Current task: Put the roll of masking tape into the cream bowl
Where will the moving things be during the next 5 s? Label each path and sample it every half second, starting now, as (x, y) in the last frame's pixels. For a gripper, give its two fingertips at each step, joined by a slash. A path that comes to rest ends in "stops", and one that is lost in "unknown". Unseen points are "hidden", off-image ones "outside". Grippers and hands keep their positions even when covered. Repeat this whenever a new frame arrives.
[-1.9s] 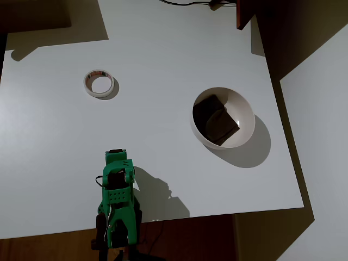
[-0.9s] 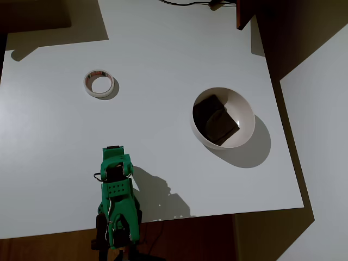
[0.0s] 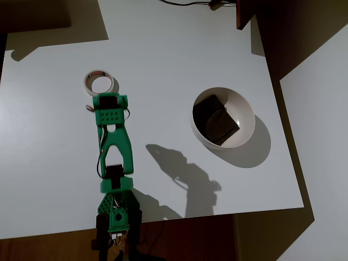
roll of masking tape: (99, 84) (99, 84) (99, 84) (99, 84) (99, 84) (99, 84) (99, 84) (97, 84) (91, 75) (94, 60) (127, 48)
gripper: (112, 114)/(112, 114) (112, 99)/(112, 99) (112, 94)/(112, 83) (103, 96)/(101, 85) (103, 97)/(102, 86) (104, 100)/(102, 89) (100, 101)/(99, 96) (98, 100)/(98, 98) (94, 97)/(94, 95) (94, 75)/(93, 72) (124, 62)/(125, 59)

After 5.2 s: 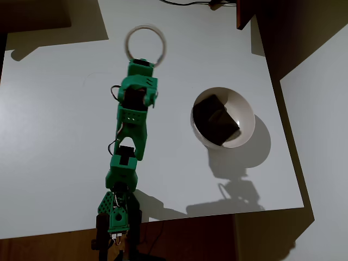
roll of masking tape: (145, 46) (202, 69) (235, 91) (238, 104) (231, 113) (225, 121) stops
gripper: (145, 65)/(145, 62) (192, 84)/(193, 81) (228, 105)/(230, 103) (230, 117)/(232, 116) (230, 123)/(232, 122) (228, 121)/(230, 119) (216, 108)/(216, 108) (177, 84)/(177, 84) (125, 78)/(125, 78) (103, 98)/(103, 98) (105, 115)/(105, 115)

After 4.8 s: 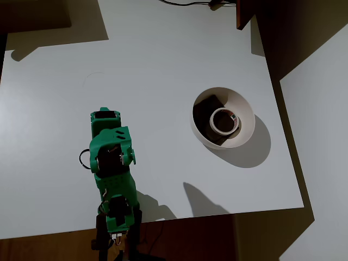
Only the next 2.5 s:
gripper: (104, 110)/(104, 110) (111, 119)/(111, 119) (114, 127)/(114, 127) (115, 138)/(115, 138) (116, 145)/(116, 145) (116, 156)/(116, 156)

